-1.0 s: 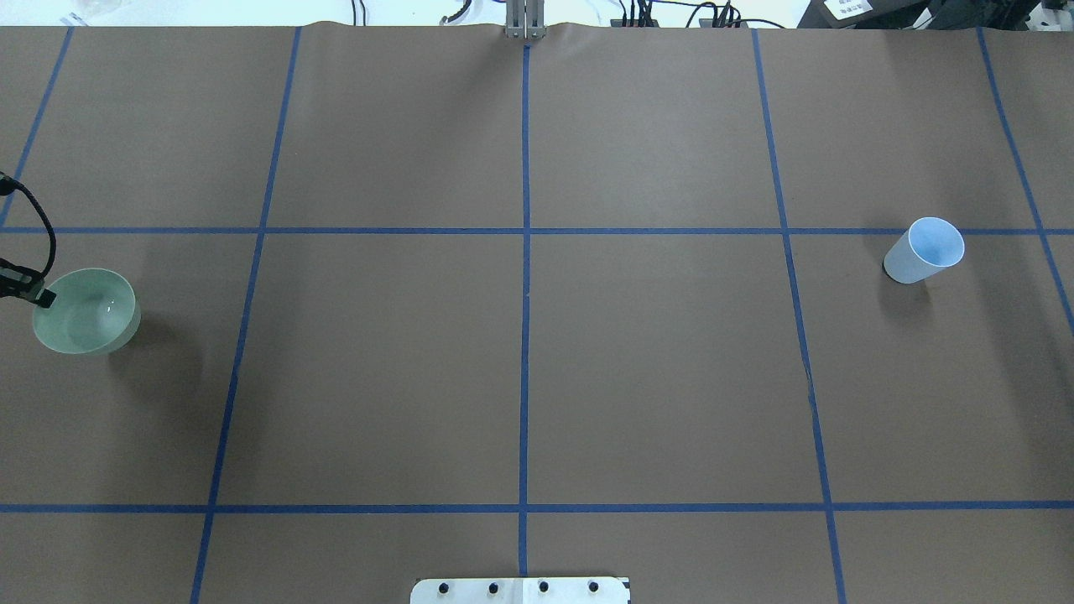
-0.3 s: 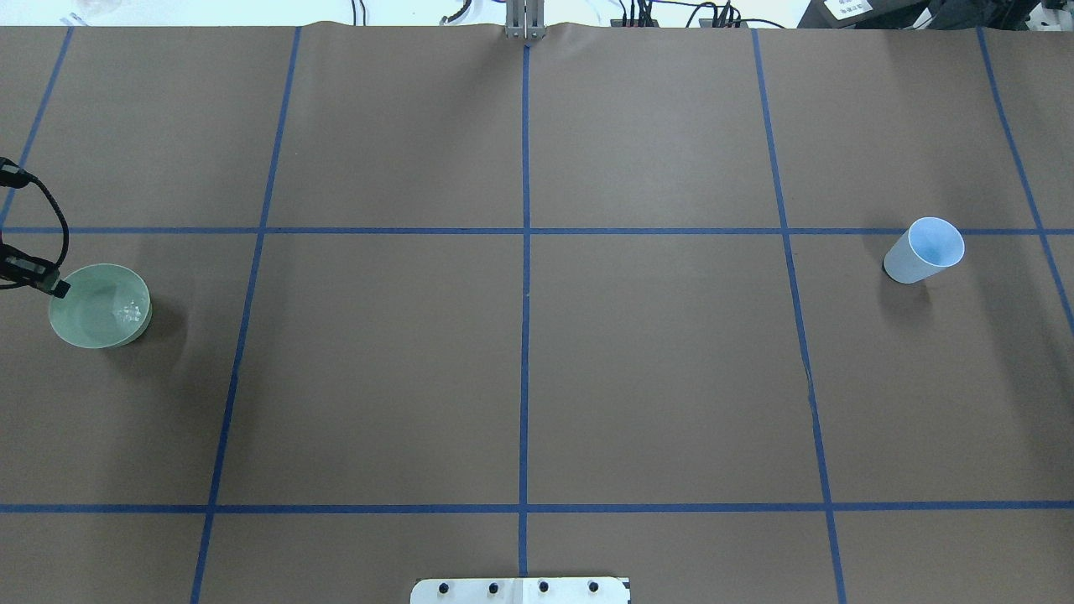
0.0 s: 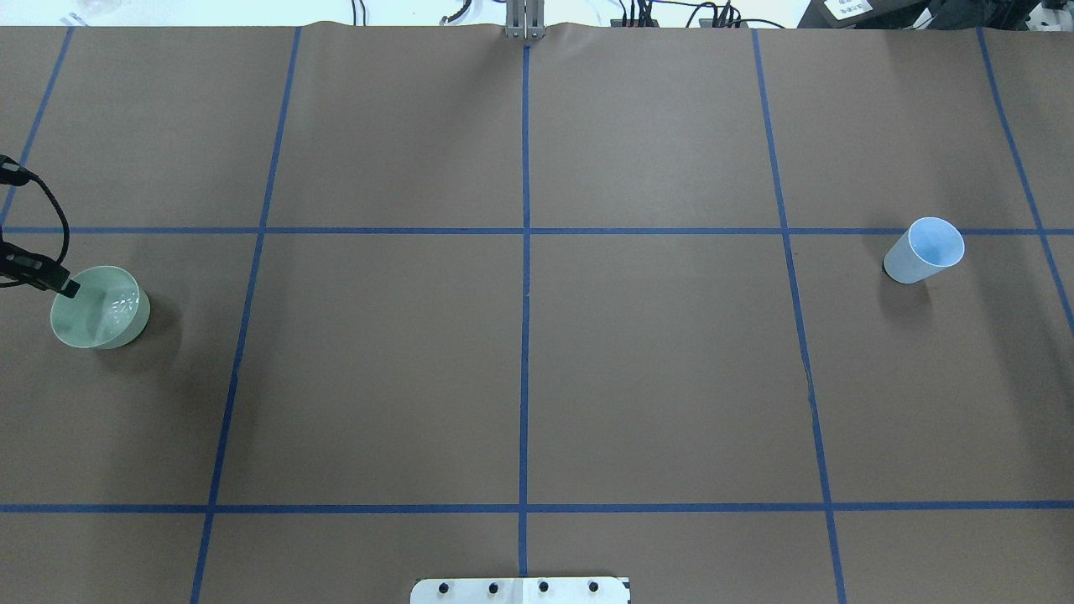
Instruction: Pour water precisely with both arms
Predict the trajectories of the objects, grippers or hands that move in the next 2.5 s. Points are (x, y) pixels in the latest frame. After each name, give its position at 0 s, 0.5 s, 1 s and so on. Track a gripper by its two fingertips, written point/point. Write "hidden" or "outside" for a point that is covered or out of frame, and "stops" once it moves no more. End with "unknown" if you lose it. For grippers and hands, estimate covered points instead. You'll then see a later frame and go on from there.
robot's left gripper: (45, 283)/(66, 289) outside/(25, 244) outside outside outside outside

